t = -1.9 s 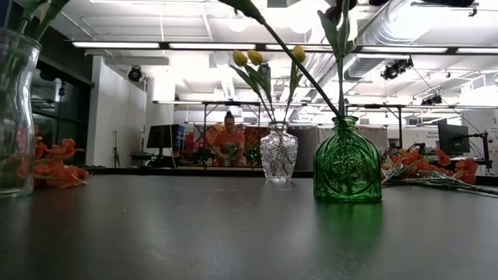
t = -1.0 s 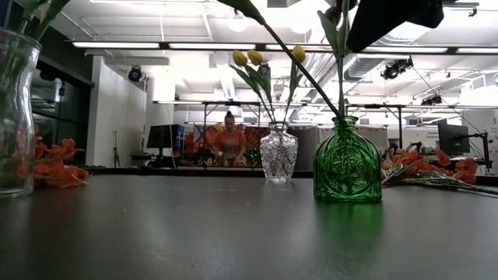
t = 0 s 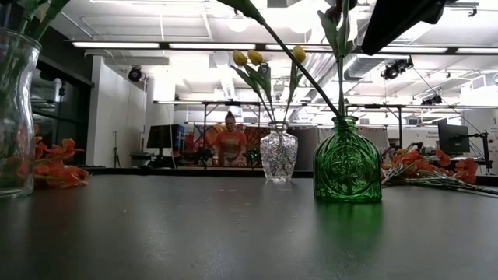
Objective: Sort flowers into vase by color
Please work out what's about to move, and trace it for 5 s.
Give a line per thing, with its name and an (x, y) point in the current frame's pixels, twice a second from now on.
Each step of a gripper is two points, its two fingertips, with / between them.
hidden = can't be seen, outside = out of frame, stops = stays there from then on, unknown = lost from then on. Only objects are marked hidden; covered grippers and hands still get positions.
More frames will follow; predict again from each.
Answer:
tall clear glass vase with tulips: (0, 114) (11, 115) (23, 116) (43, 118) (76, 121) (82, 122) stops
bunch of orange flowers: (33, 165) (33, 165) (33, 165) (33, 165) (33, 165) (33, 165) (33, 165) (33, 158) (33, 142) hidden hidden
left gripper: outside outside outside (27, 49)/(40, 47) (36, 42)/(47, 43) outside outside outside outside outside outside
right gripper: (364, 51)/(370, 54) (361, 51)/(368, 54) (359, 50)/(366, 54) (356, 51)/(363, 55) (352, 53)/(359, 57) (351, 54)/(359, 58) (365, 11)/(372, 13) outside outside outside outside

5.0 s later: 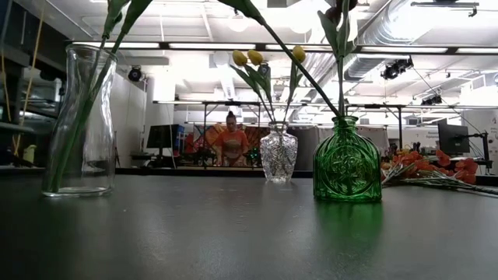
bunch of orange flowers: hidden hidden hidden hidden hidden (383, 25) (397, 84) (411, 144) (416, 167) stops

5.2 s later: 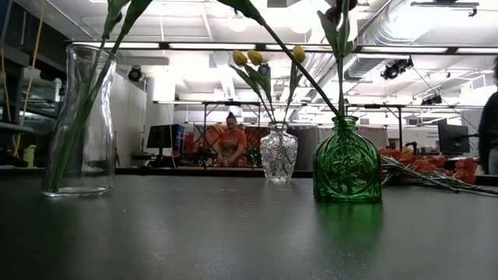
green glass vase with tulips: (347, 163) (347, 163) (346, 163) (346, 163) (345, 163) (345, 163) (345, 163) (345, 163) (339, 163) (331, 163) (330, 163)
dark red tulip with long leafy stem: (286, 51) (286, 51) (285, 53) (284, 55) (284, 55) (284, 54) (284, 54) (284, 54) (283, 54) (294, 54) (309, 54)
right gripper: outside outside outside outside outside outside outside (233, 8)/(280, 9) (268, 4)/(284, 7) outside outside

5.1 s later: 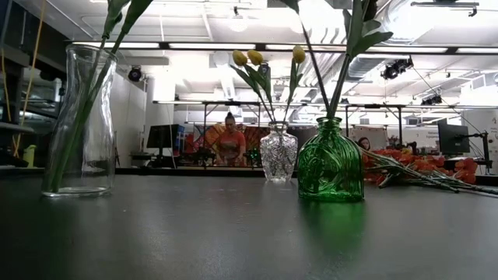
dark red tulip with long leafy stem: (312, 54) (307, 60) (302, 66) (296, 72) stops
left gripper: outside outside outside outside outside (167, 14)/(169, 19) (152, 65)/(152, 70) stops
right gripper: outside outside outside outside outside outside outside outside (405, 31)/(405, 36) (402, 57)/(401, 61) (402, 57)/(401, 61)

